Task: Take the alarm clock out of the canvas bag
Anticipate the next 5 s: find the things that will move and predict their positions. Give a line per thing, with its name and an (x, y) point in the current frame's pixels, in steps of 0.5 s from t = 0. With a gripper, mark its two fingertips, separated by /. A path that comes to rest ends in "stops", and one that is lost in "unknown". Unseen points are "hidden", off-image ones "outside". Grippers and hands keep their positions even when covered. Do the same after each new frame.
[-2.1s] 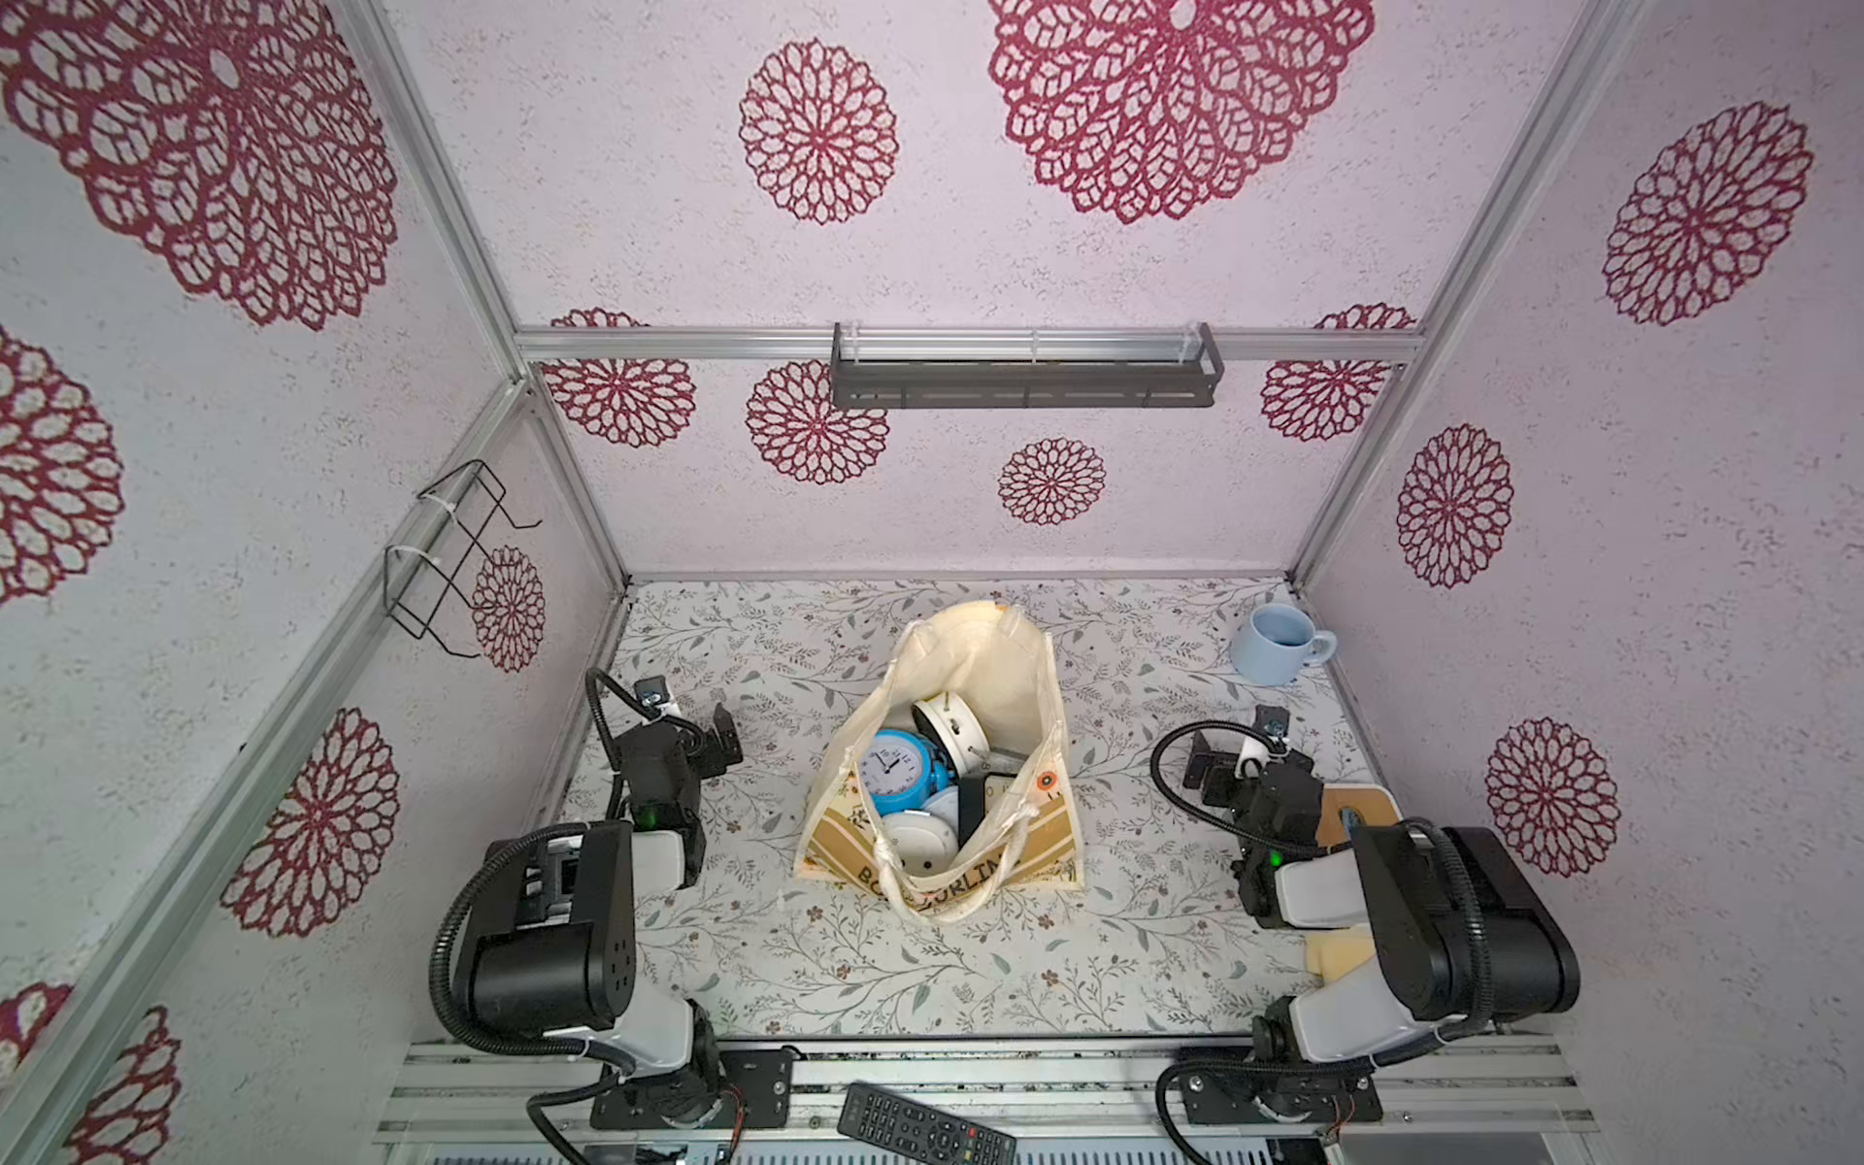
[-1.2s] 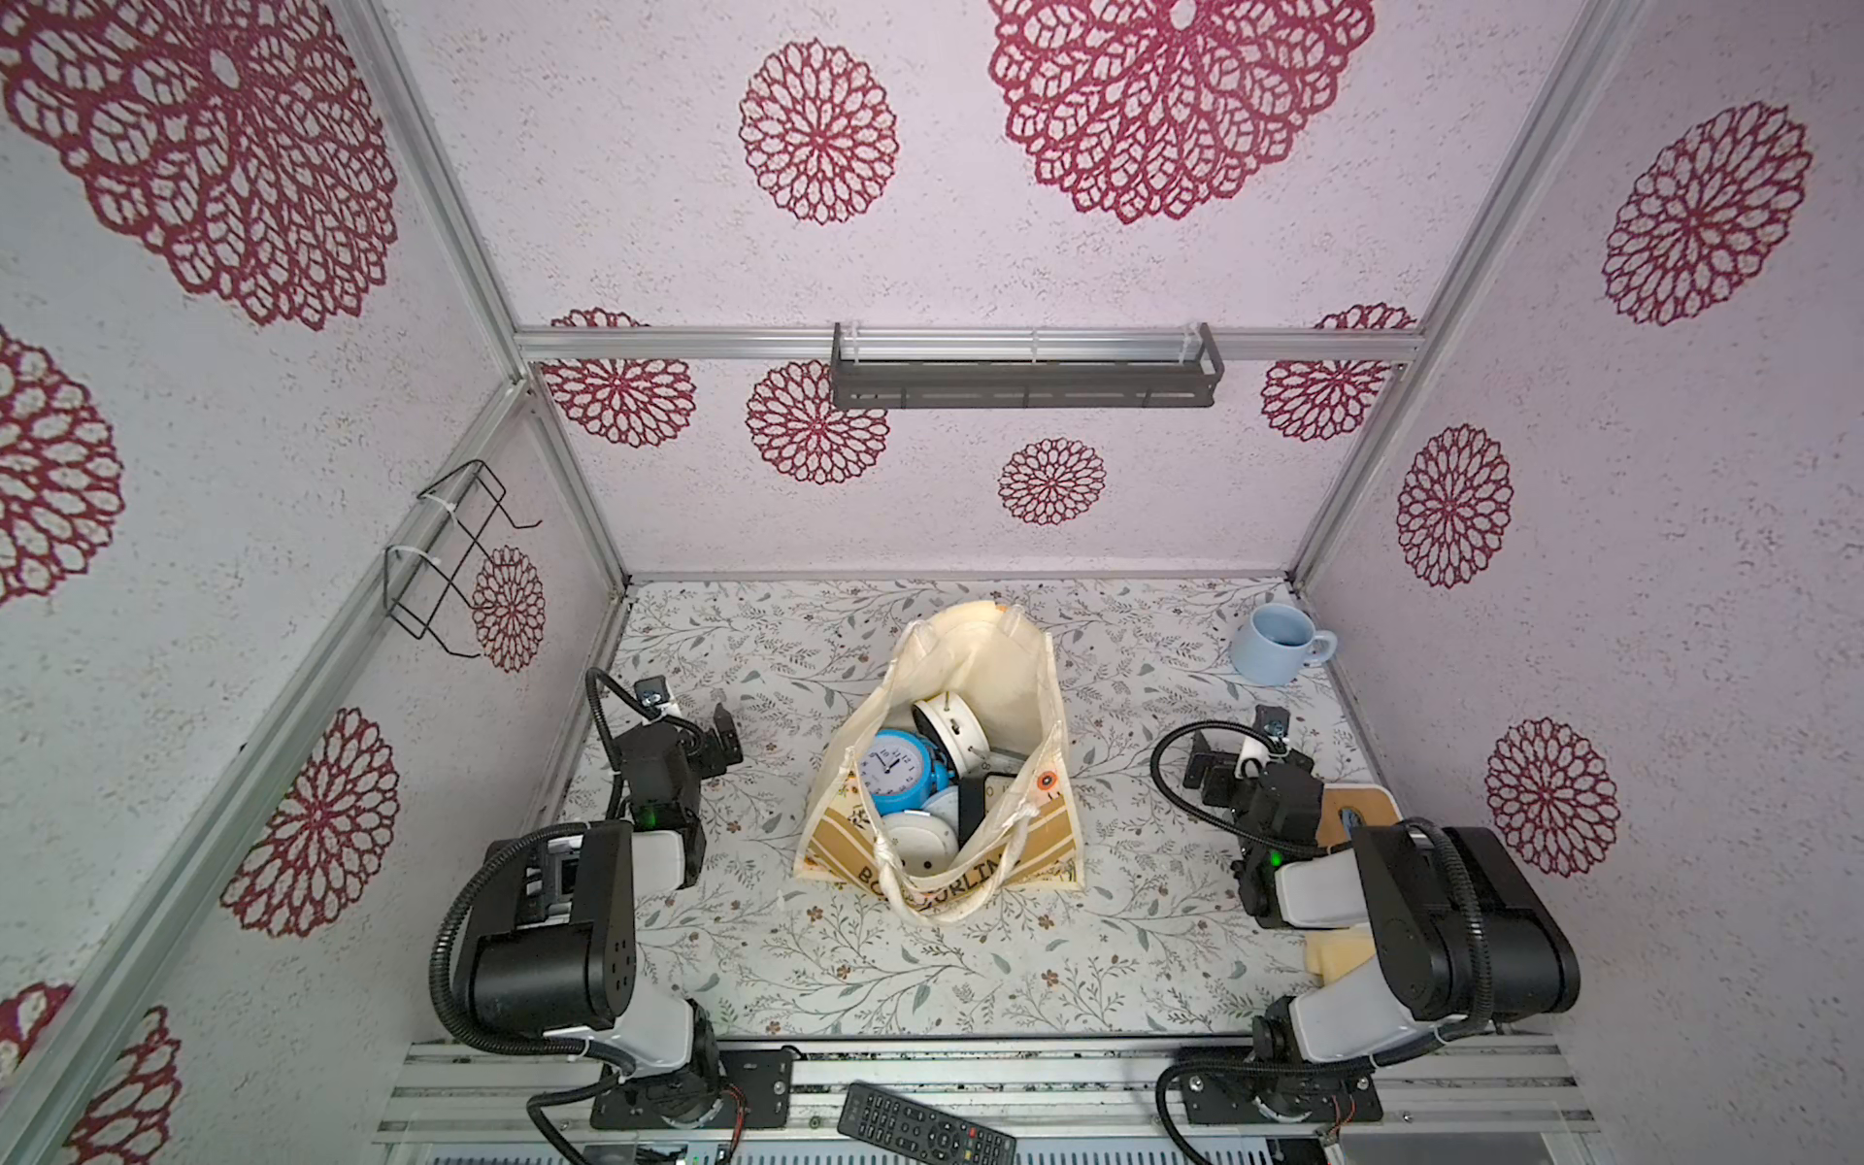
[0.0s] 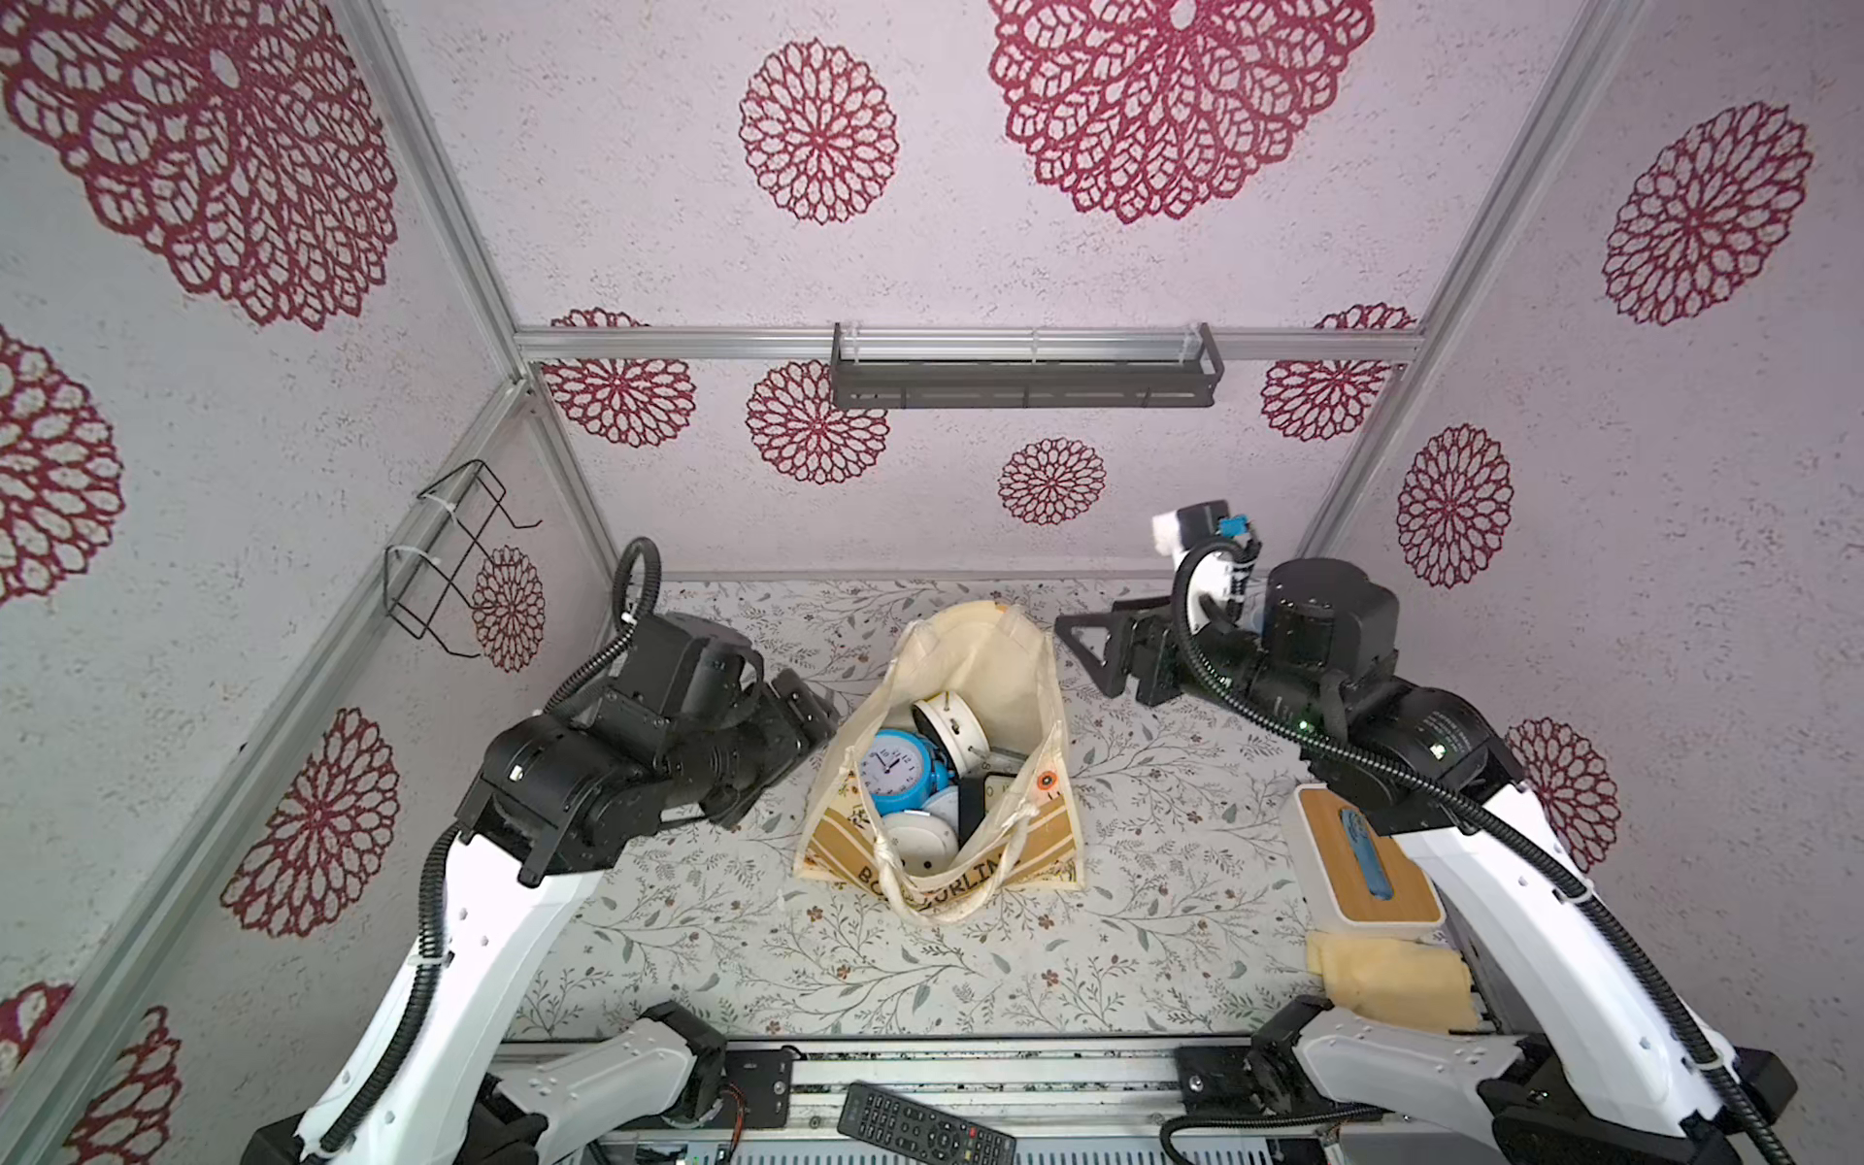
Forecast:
cream canvas bag: (944, 766) (944, 767) (942, 774) (940, 784) (944, 785) (944, 782) (942, 775) (920, 764) (845, 743) stops
black square alarm clock: (973, 807) (972, 808) (970, 810) hidden (952, 804) (953, 800) (956, 802) (943, 790) (878, 763) (862, 775) (862, 775)
blue round alarm clock: (900, 769) (900, 771) (895, 777) (883, 779) (880, 773) (881, 768) (882, 763) (866, 751) (809, 736) stops
white dome-backed clock: (917, 845) (916, 847) (905, 855) (882, 863) (875, 856) (877, 849) (878, 839) (865, 819) (802, 802) (783, 815) (783, 815)
robot's left gripper: (773, 766)/(833, 710) (833, 827)/(893, 770) (851, 830)/(852, 828) (802, 858)/(804, 856) (780, 837)/(782, 835) (786, 818)/(789, 817) (789, 809)/(792, 807) (776, 770)/(778, 769) (690, 746)/(693, 744) (654, 705)/(718, 670) (796, 675)/(862, 663)
robot's right gripper: (1057, 623)/(1110, 608) (937, 840)/(982, 795) (970, 885)/(1006, 852) (927, 872)/(977, 841) (909, 695)/(972, 677) (920, 730)/(990, 707) (941, 763)/(987, 747) (934, 734)/(973, 717) (924, 622)/(965, 594) (1057, 594)/(1099, 571) (1080, 649)/(1117, 633)

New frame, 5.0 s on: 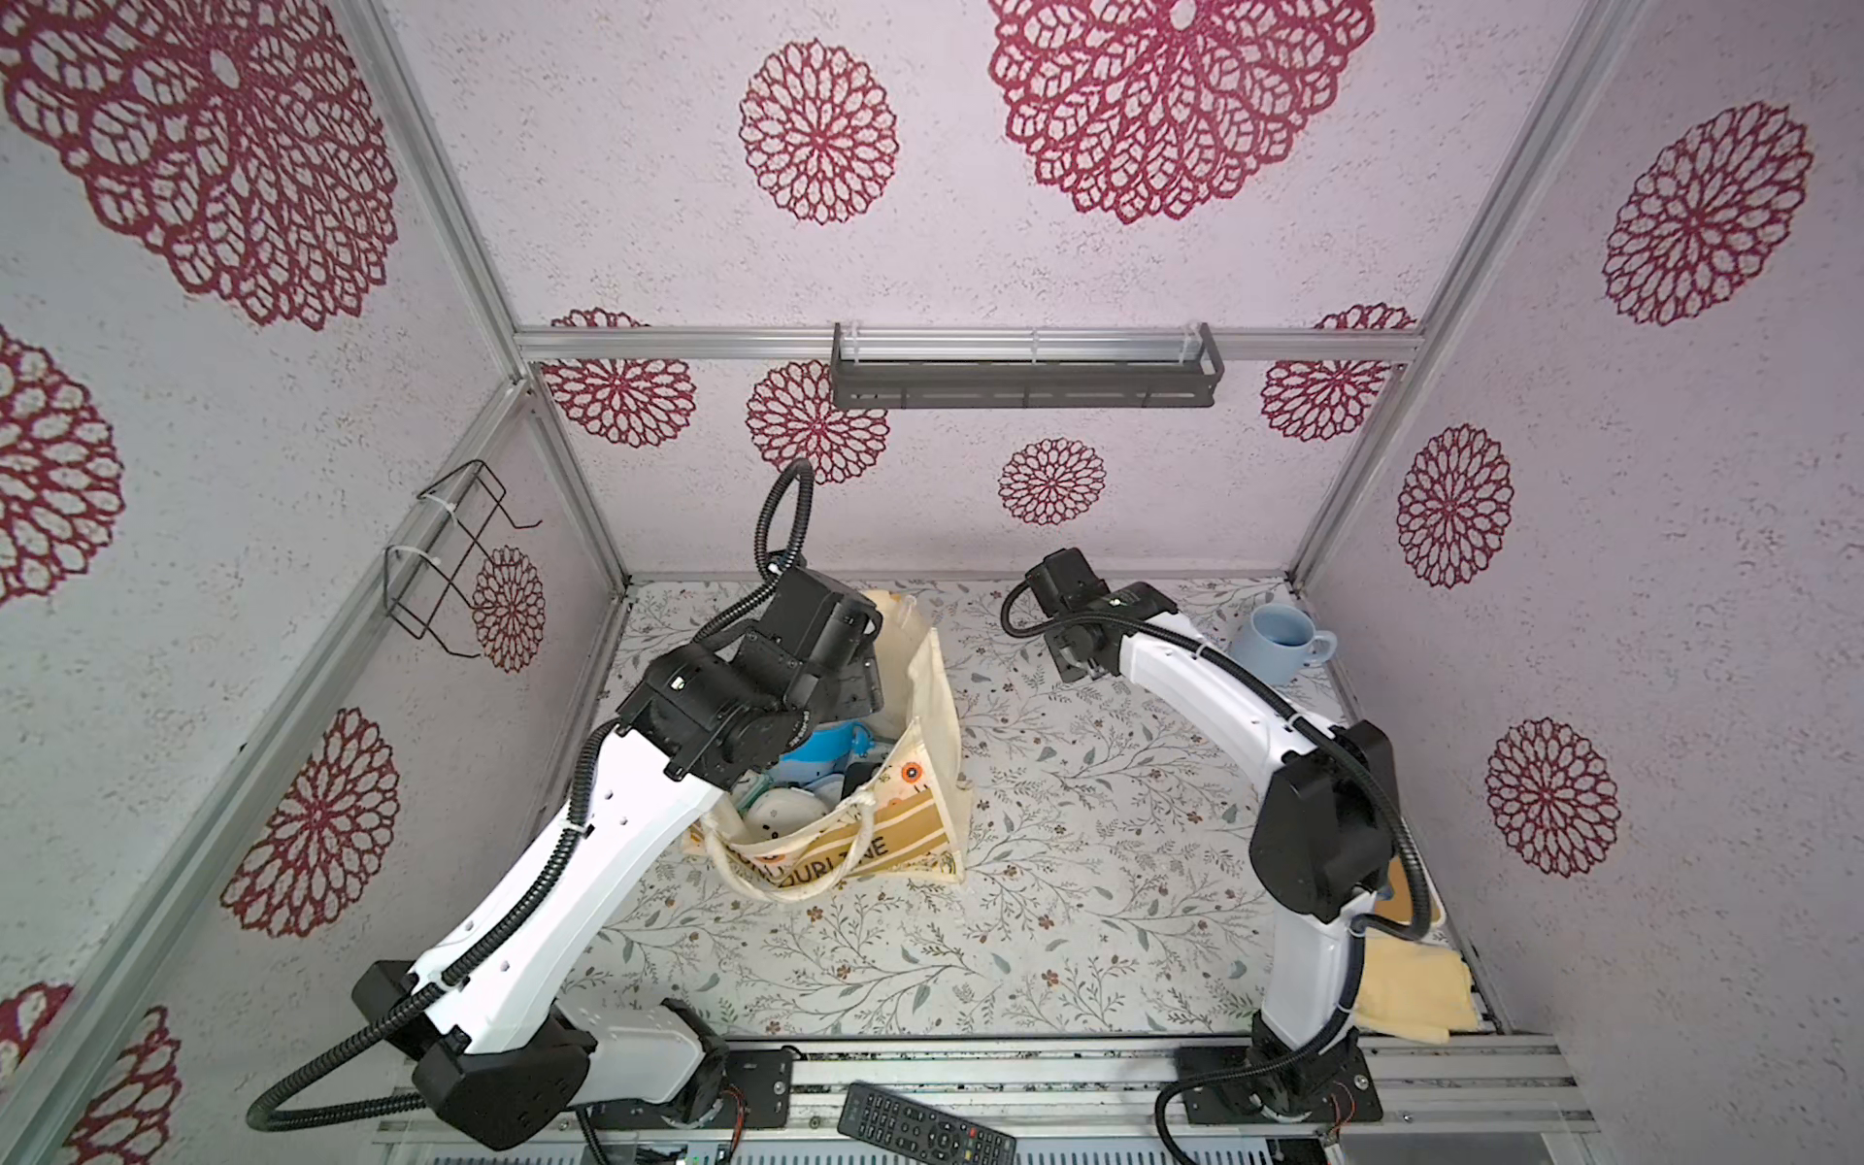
robot's left gripper: (796, 675)/(863, 663) (894, 671)/(963, 678) (935, 672)/(1003, 688) (903, 667)/(973, 678) (875, 682)/(947, 688) (872, 687)/(944, 692) (808, 714)/(882, 700) (774, 781)/(841, 754) (762, 810)/(823, 774) (812, 803)/(870, 771) (854, 806)/(883, 796)
robot's right gripper: (1080, 649)/(1117, 633) (1066, 684)/(1100, 669) (1054, 695)/(1096, 676) (1027, 694)/(1074, 674) (1007, 704)/(1062, 678) (987, 700)/(1045, 674) (964, 587)/(1026, 569) (864, 657)/(918, 632) (924, 787)/(978, 757) (911, 703)/(981, 690) (857, 691)/(918, 693)

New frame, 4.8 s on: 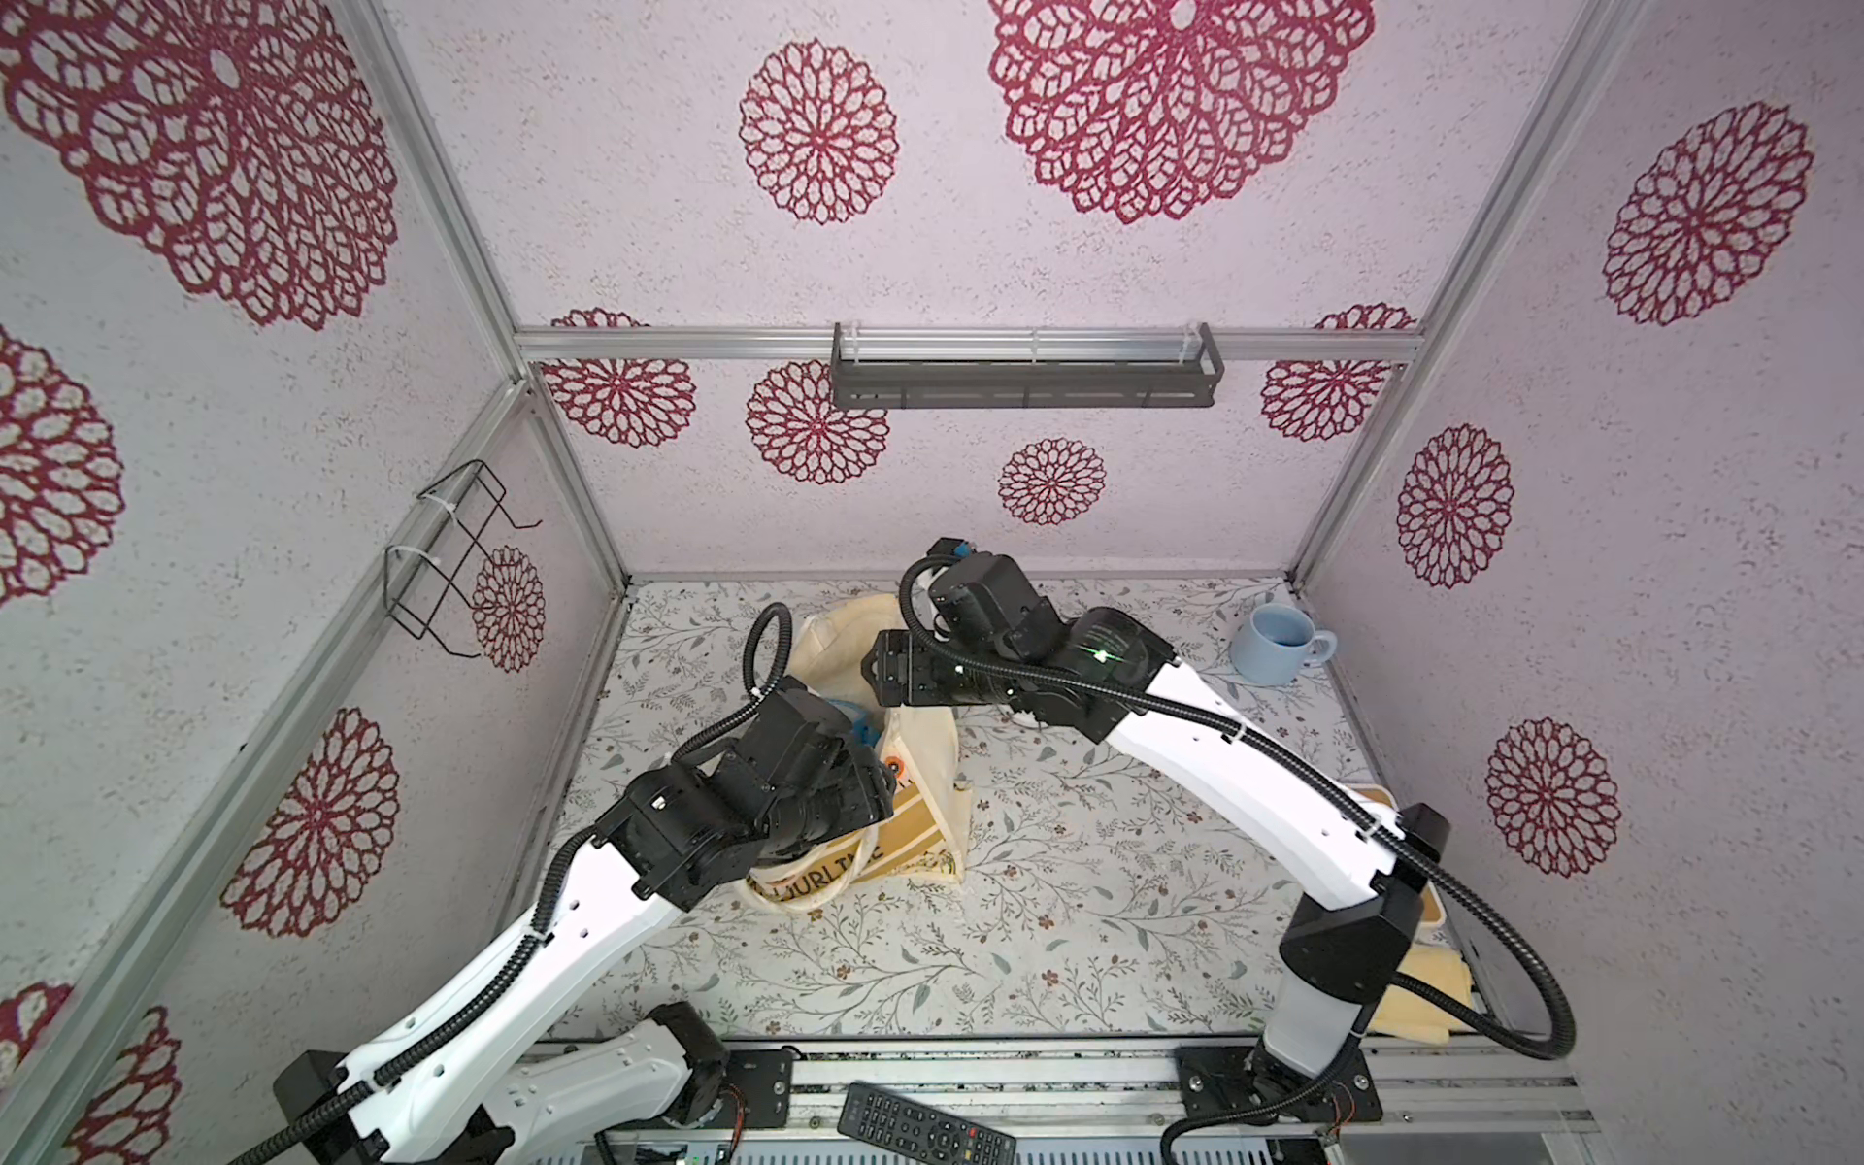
cream canvas bag: (836, 751) (834, 760) (838, 781) (839, 805) (839, 809) (839, 807) (839, 807) (837, 805) (833, 799) stops
black square alarm clock: hidden hidden hidden (902, 826) (900, 830) (897, 833) (897, 833) (893, 829) (857, 790) (868, 658) (956, 540)
robot's left gripper: (841, 802)/(892, 780) (876, 822)/(881, 821) (841, 823)/(895, 804) (820, 835)/(864, 792) (840, 827)/(884, 787) (864, 831)/(919, 817) (878, 824)/(928, 826) (884, 811)/(919, 816) (820, 772)/(860, 776) (786, 660)/(830, 657) (894, 556)/(929, 544)
robot's right gripper: (864, 668)/(931, 668) (894, 732)/(915, 733) (959, 794)/(962, 794) (957, 839)/(960, 839) (956, 837)/(959, 837) (953, 835)/(956, 834) (953, 835)/(956, 834) (950, 833)/(953, 832) (941, 819)/(959, 815) (947, 758)/(1003, 739) (1104, 620)/(1117, 641)

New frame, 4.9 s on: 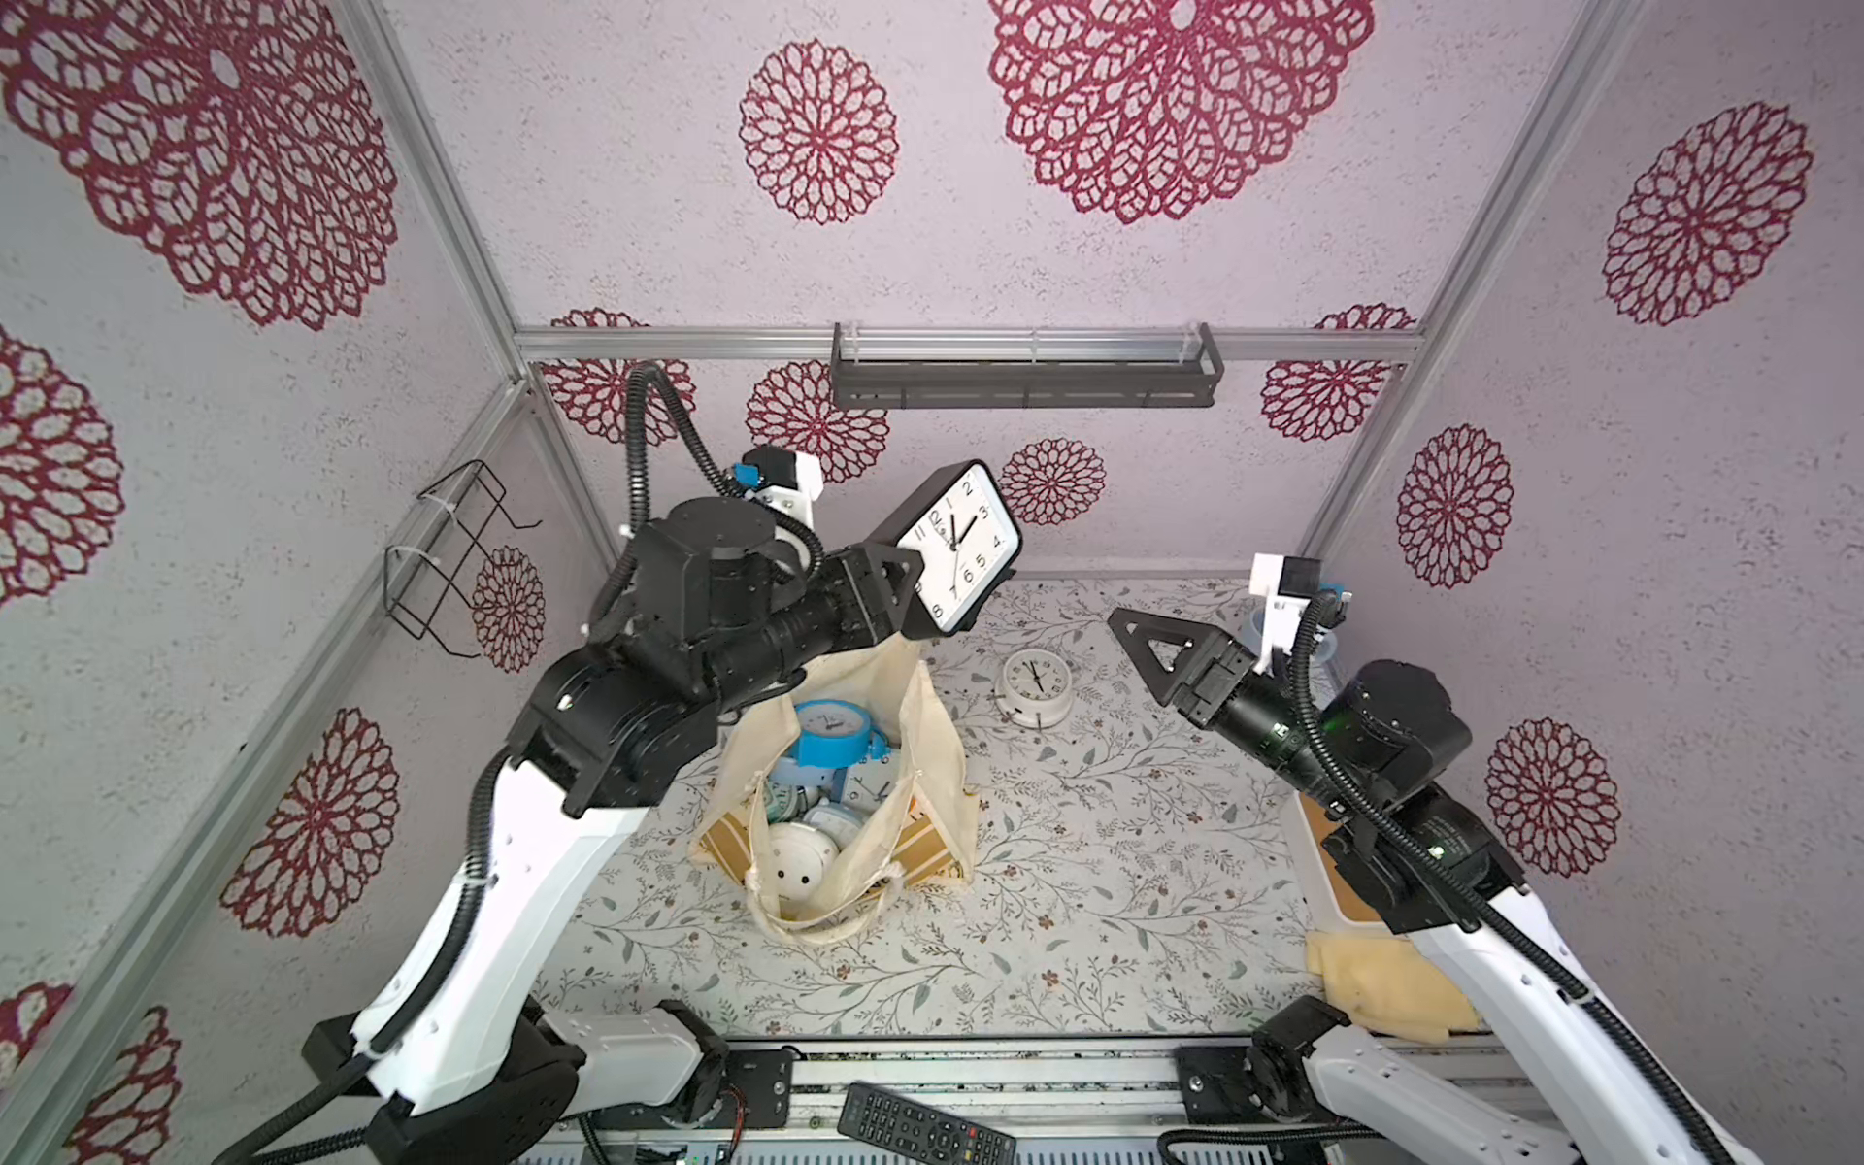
black square alarm clock: (950, 548) (999, 492) (1010, 492) (1011, 492) (1011, 497) (1085, 549) (1117, 612) (1134, 673) (1126, 685) (1108, 665) (1104, 661)
robot's left gripper: (877, 568)/(913, 558) (936, 525)/(961, 503) (950, 532)/(969, 506) (954, 536)/(971, 509) (953, 541)/(976, 501) (929, 552)/(965, 508) (896, 588)/(963, 576) (897, 610)/(967, 610) (908, 611)/(977, 612) (918, 601)/(988, 601) (910, 597)/(981, 595)
robot's right gripper: (1100, 617)/(1122, 633) (1085, 585)/(1076, 615) (1044, 538)/(1030, 568) (1020, 539)/(1010, 559) (1017, 542)/(1010, 560) (1076, 578)/(1075, 598) (1176, 659)/(1180, 685) (1156, 717)/(1169, 742) (1127, 700)/(1143, 721) (1104, 672)/(1116, 692) (1091, 677)/(1112, 711)

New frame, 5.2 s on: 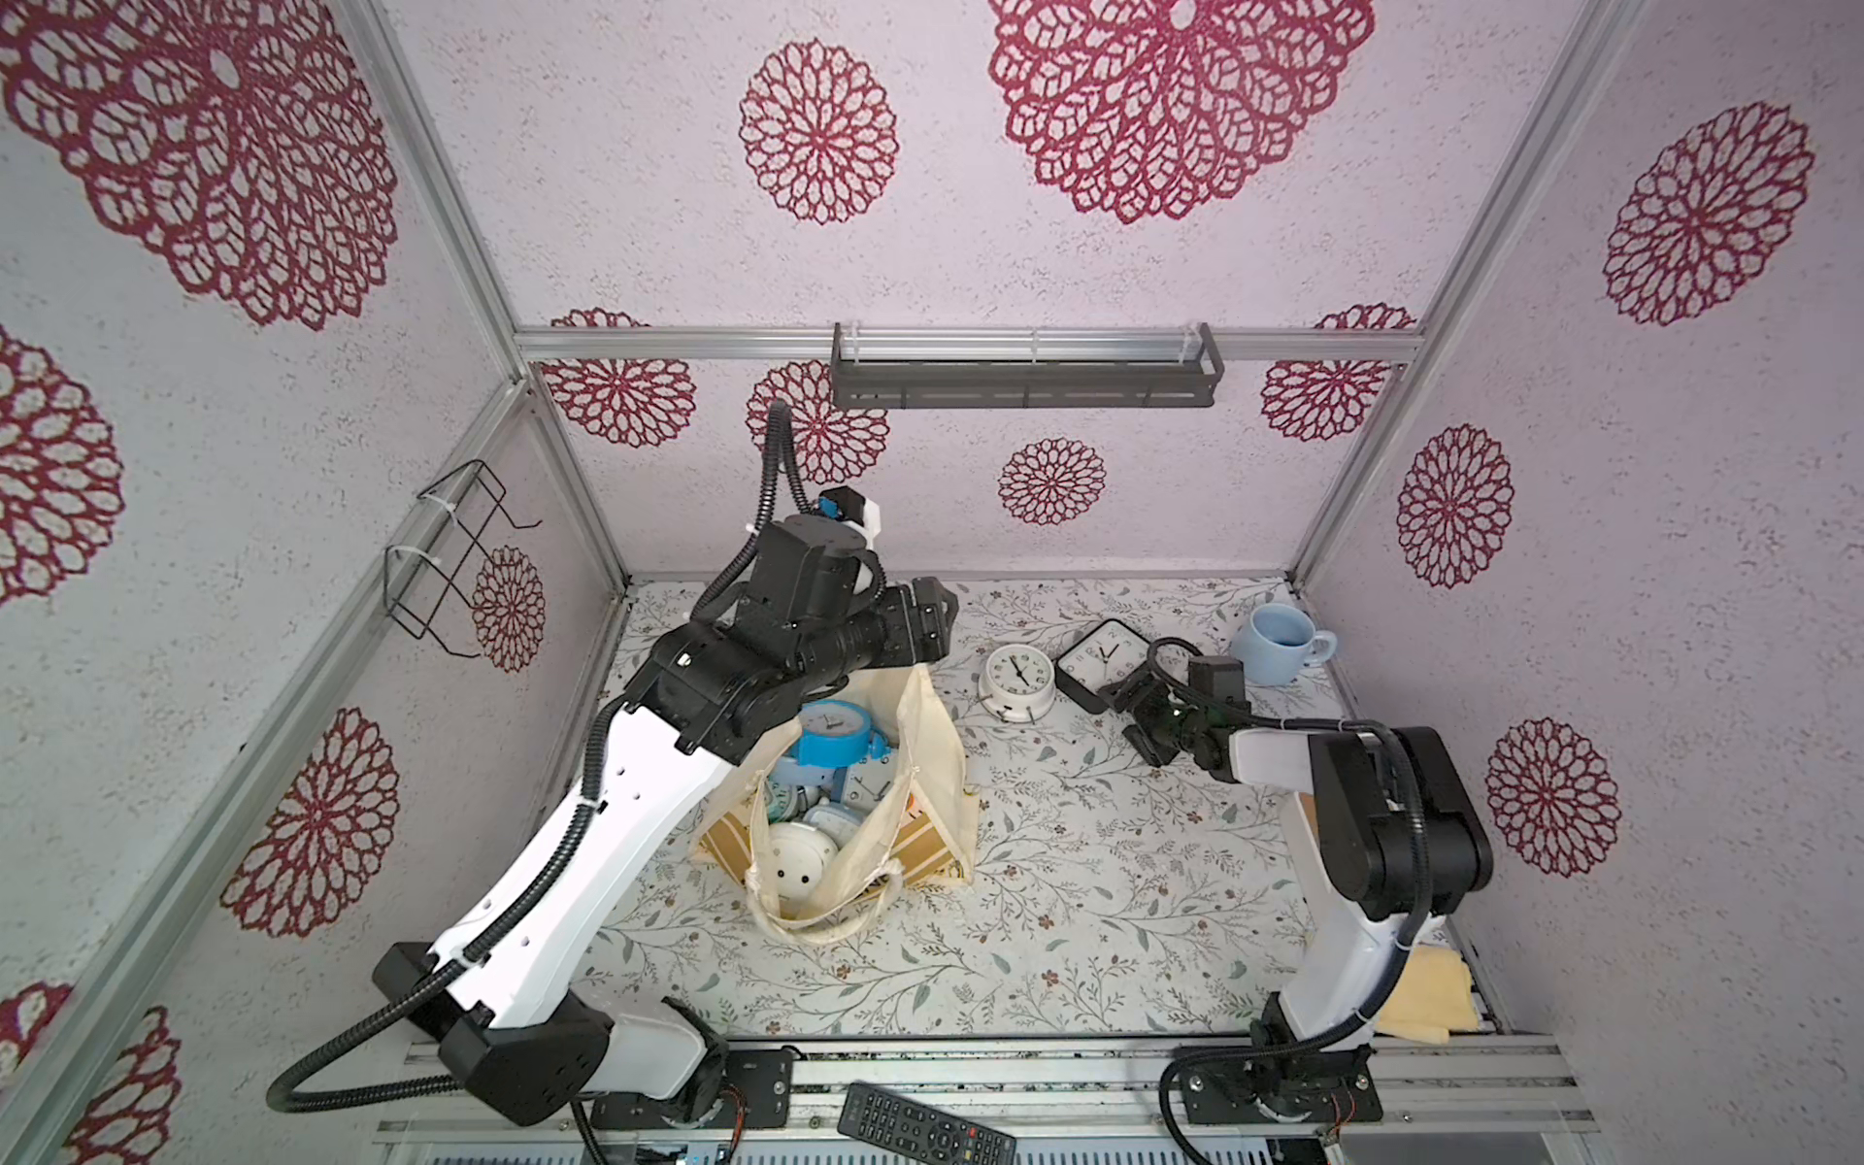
robot's left gripper: (880, 610)/(953, 602) (738, 758)/(820, 735) (711, 842)/(753, 831) (749, 834)/(752, 832) (772, 819)/(774, 816) (766, 829)/(768, 826) (772, 844)/(774, 842) (777, 841)/(779, 839) (773, 839)/(775, 837) stops
robot's right gripper: (1097, 690)/(1121, 727) (979, 632)/(1021, 624) (872, 662)/(920, 634) (807, 669)/(858, 697) (795, 696)/(834, 748) (830, 728)/(856, 785) (803, 704)/(826, 767) (807, 718)/(826, 779) (814, 725)/(825, 770) (829, 732)/(833, 755) (845, 707)/(847, 746)

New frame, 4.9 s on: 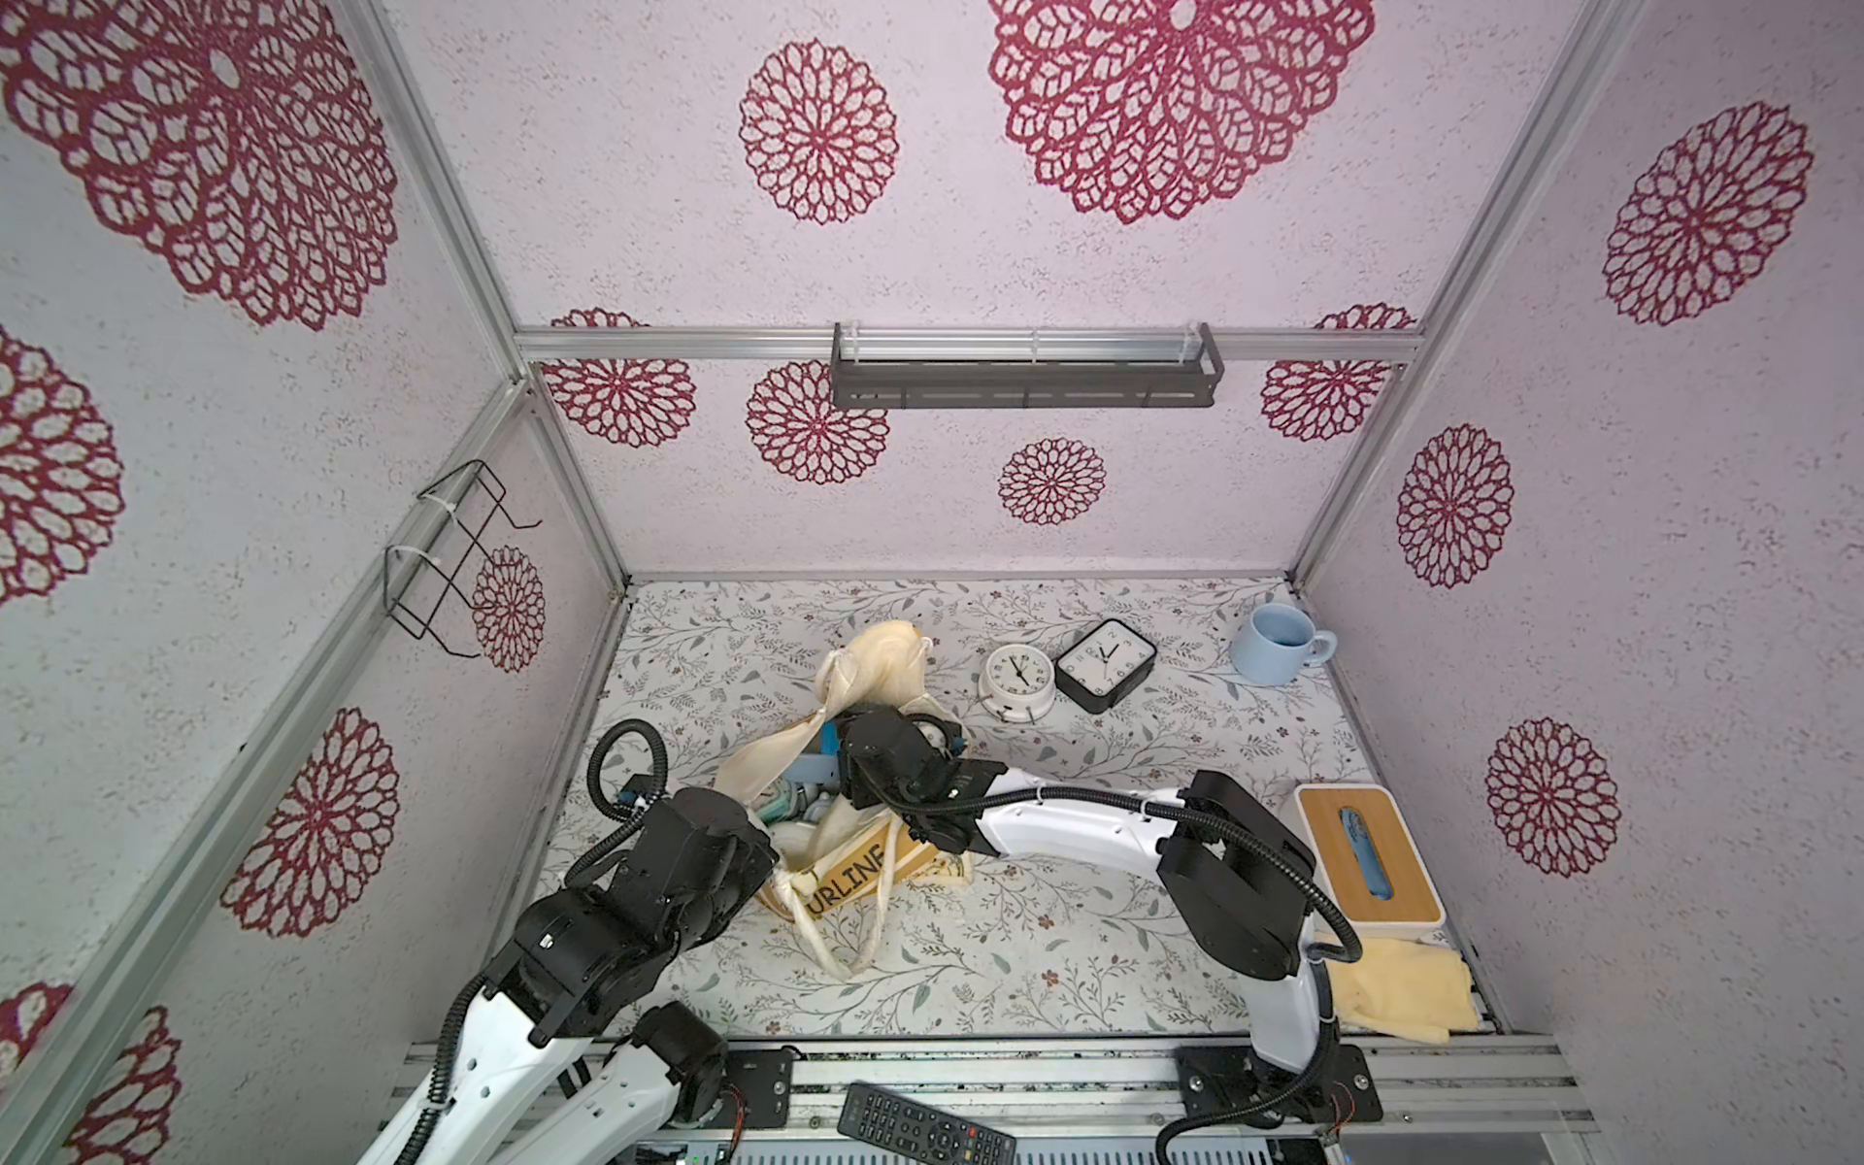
blue round alarm clock: (848, 743) (854, 741) (860, 740) (875, 744) (883, 749) stops
white dome-backed clock: (795, 848) (795, 846) (795, 845) (800, 847) (807, 850) (815, 852) stops
robot's left gripper: (763, 843)/(765, 840) (759, 843)/(761, 840) (757, 841)/(759, 838) (748, 847)/(750, 845) (759, 864)/(761, 862) (772, 859)/(775, 857) (790, 859)/(793, 857) (794, 865)/(797, 863) (800, 862)/(803, 861) (798, 866)/(801, 865) (767, 851)/(770, 850)
robot's right gripper: (844, 711)/(846, 747) (849, 725)/(850, 746) (854, 729)/(855, 738) (878, 721)/(880, 741) (895, 712)/(903, 768) (890, 712)/(902, 774) (895, 727)/(910, 787) (896, 730)/(916, 781) (883, 704)/(922, 728) (890, 707)/(937, 722) (895, 790)/(950, 769)

